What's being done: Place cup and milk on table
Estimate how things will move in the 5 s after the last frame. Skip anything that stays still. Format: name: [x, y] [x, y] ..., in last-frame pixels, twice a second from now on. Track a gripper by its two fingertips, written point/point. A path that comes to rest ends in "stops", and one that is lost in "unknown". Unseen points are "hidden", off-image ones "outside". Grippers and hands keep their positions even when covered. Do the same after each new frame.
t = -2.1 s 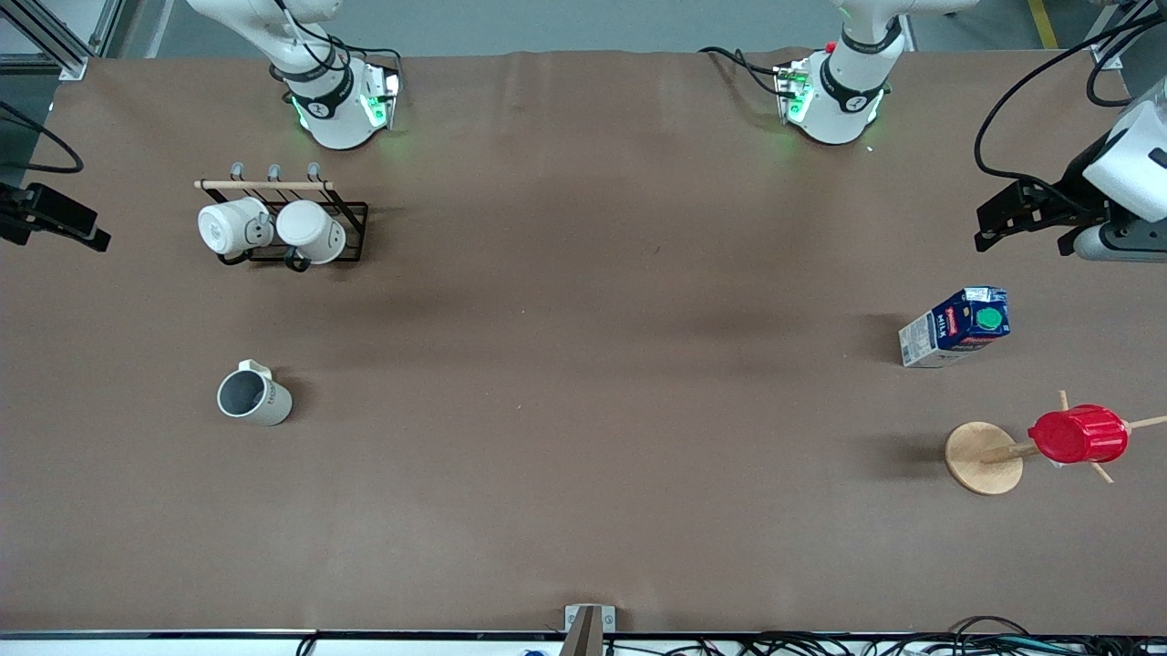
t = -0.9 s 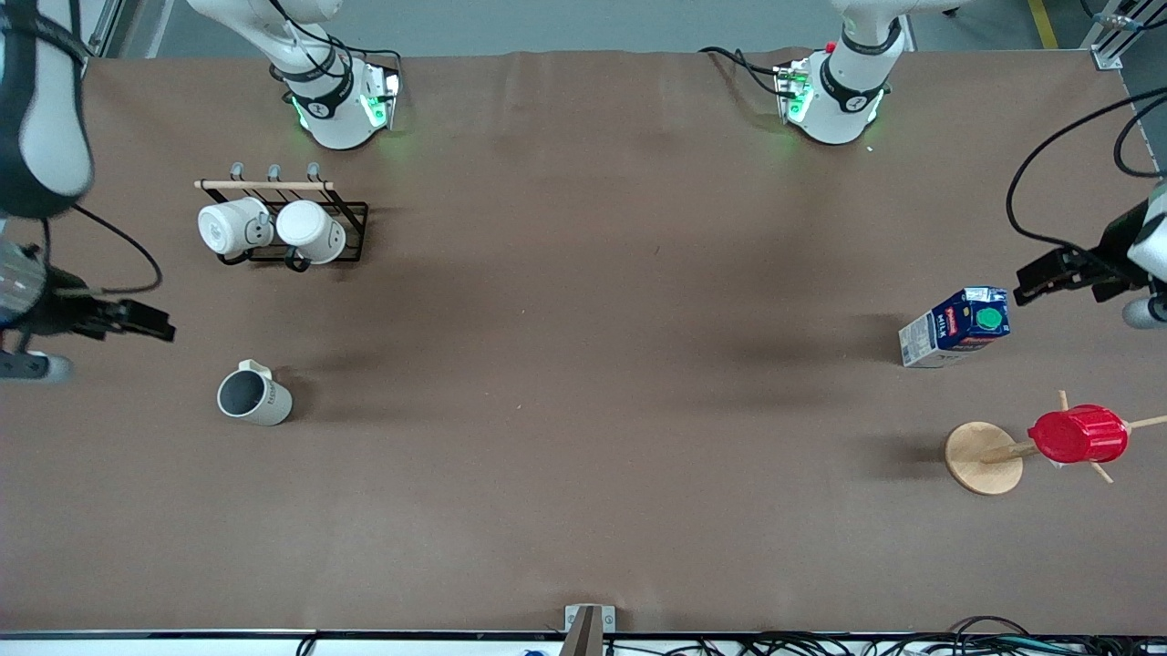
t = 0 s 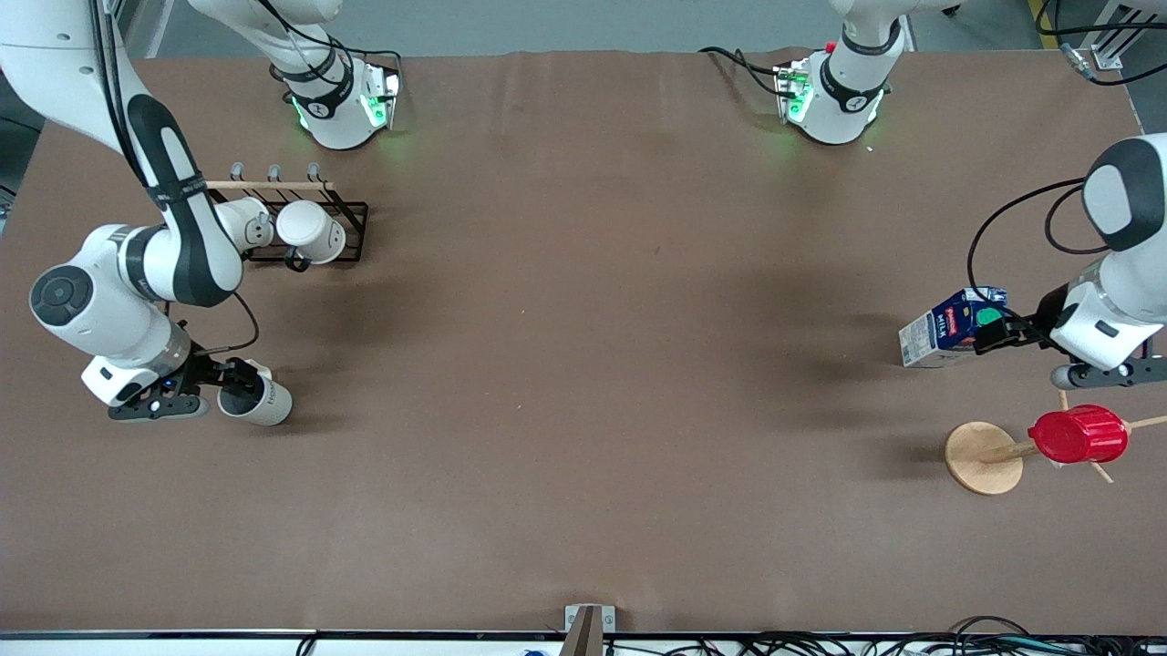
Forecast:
grey mug: [253, 394] [253, 394] [253, 394] [262, 395] [332, 386] [449, 361] [566, 336] [590, 333] stops
blue and white milk carton: [954, 328] [954, 328] [954, 328] [954, 328] [954, 329] [957, 333] [959, 336] [928, 360] [830, 369] [731, 367] [670, 349]
robot's left gripper: [979, 349]/[1037, 343] [965, 341]/[1019, 334] [965, 335]/[1018, 328] [957, 329]/[1010, 323] [967, 322]/[1015, 316] [951, 319]/[988, 315] [960, 323]/[988, 321] [944, 343]/[973, 344] [831, 364]/[860, 365] [726, 354]/[753, 354] [662, 334]/[688, 333]
robot's right gripper: [198, 392]/[248, 388] [213, 399]/[250, 395] [227, 400]/[235, 399] [226, 401]/[228, 400] [326, 391]/[329, 391] [514, 335]/[516, 335] [562, 324]/[564, 324] [569, 327]/[571, 327] [564, 325]/[575, 328] [549, 327]/[584, 338] [404, 340]/[457, 364]

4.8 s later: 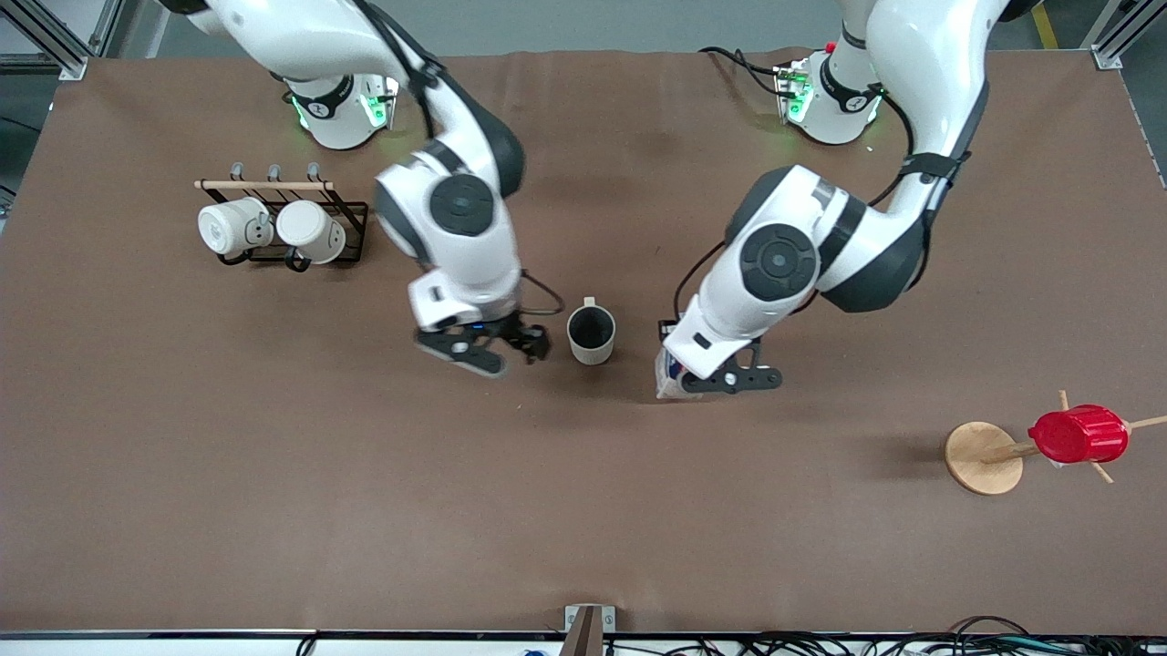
blue and white milk carton: [682, 361] [650, 328] [656, 321] stops
robot's left gripper: [682, 344]/[708, 343] [638, 312]/[665, 310] [641, 306]/[667, 305] [644, 304]/[670, 304] [643, 305]/[668, 306] [637, 307]/[675, 307] [630, 307]/[686, 308] [686, 304]/[750, 300] [834, 323]/[905, 317] [926, 311]/[999, 311] [914, 297]/[990, 298]
robot's right gripper: [480, 337]/[530, 357] [225, 332]/[289, 356] [32, 266]/[105, 285] [18, 236]/[91, 249] [22, 237]/[96, 249] stops

